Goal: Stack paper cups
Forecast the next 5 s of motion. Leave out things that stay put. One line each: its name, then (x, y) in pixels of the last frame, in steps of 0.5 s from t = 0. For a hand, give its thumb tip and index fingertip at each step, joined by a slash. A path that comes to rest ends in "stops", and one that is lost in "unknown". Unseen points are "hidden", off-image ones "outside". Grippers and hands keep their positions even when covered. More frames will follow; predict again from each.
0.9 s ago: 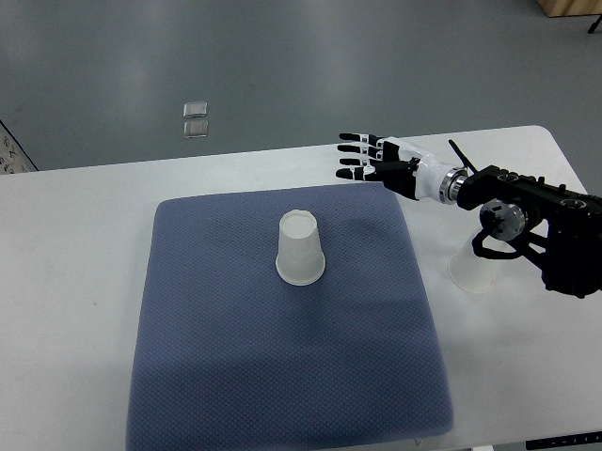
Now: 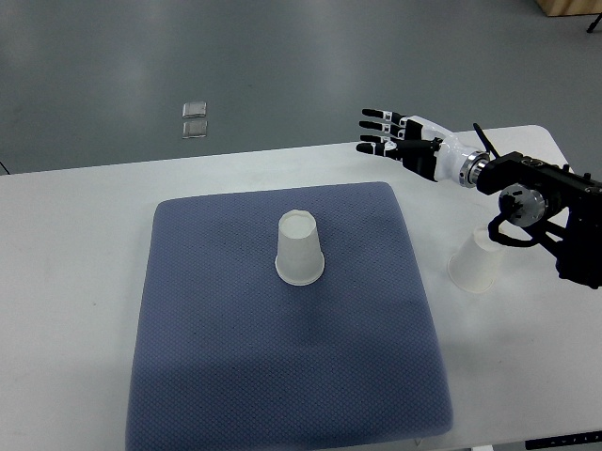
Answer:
white paper cup: (478, 259) (478, 259) (478, 259) (478, 259) (478, 259) (478, 259) (478, 259) (477, 259) (471, 245) (399, 186) (323, 177)
five-fingered robot hand: (381, 149)/(357, 148) (412, 142)/(390, 142) (438, 205)/(414, 150) (489, 237)/(439, 190) (491, 250)/(443, 202) (493, 263)/(447, 215) (494, 273)/(452, 226) (489, 269)/(456, 235) (480, 253)/(454, 228) (412, 193)/(382, 168) (339, 183)/(303, 159)

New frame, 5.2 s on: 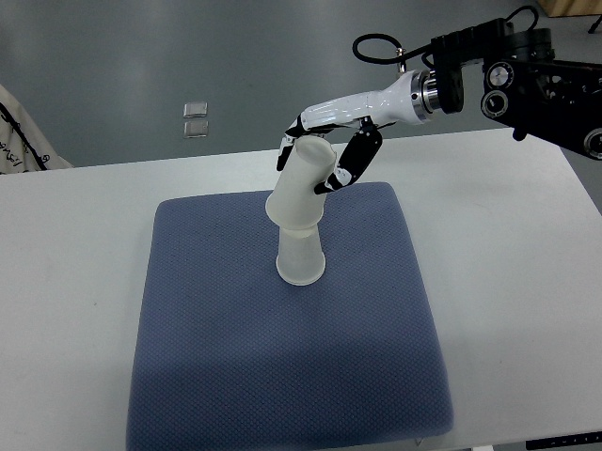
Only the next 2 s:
white paper cup: (300, 184) (298, 200) (297, 215) (298, 229) (299, 243)
five-fingered robot hand: (316, 190)/(278, 168) (312, 206)/(276, 185) (311, 215)/(275, 192) (319, 197)/(284, 155) (326, 179)/(293, 118)

